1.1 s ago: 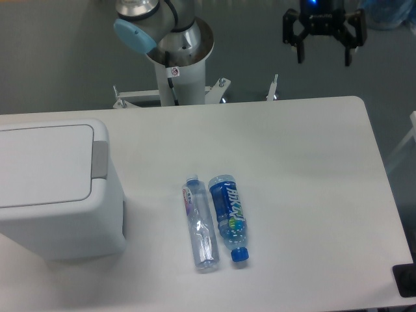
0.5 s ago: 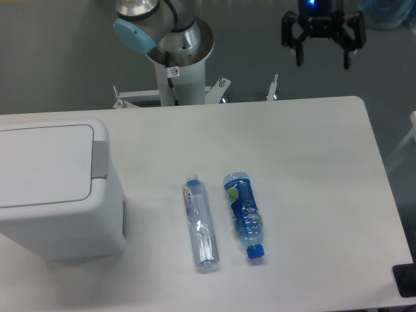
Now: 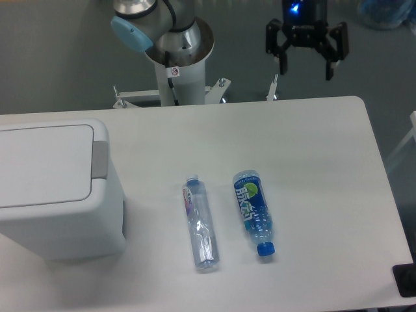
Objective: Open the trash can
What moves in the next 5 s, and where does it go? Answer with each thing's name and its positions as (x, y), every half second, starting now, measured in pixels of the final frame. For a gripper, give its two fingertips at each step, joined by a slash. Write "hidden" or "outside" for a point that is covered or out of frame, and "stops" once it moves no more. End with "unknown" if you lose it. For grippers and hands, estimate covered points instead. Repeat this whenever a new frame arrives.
blue-labelled plastic bottle: (254, 211) (254, 211) (245, 213) (233, 215) (235, 215) (236, 215) (243, 213) (250, 212) (246, 213) (239, 214) (239, 214)
gripper: (327, 79)/(285, 74) (304, 78)/(259, 76) (267, 97)/(219, 93) (223, 134)/(174, 126) (179, 160)/(129, 148) (162, 167)/(113, 153) (152, 169)/(105, 154) (149, 173)/(102, 158) (149, 174)/(102, 159) stops

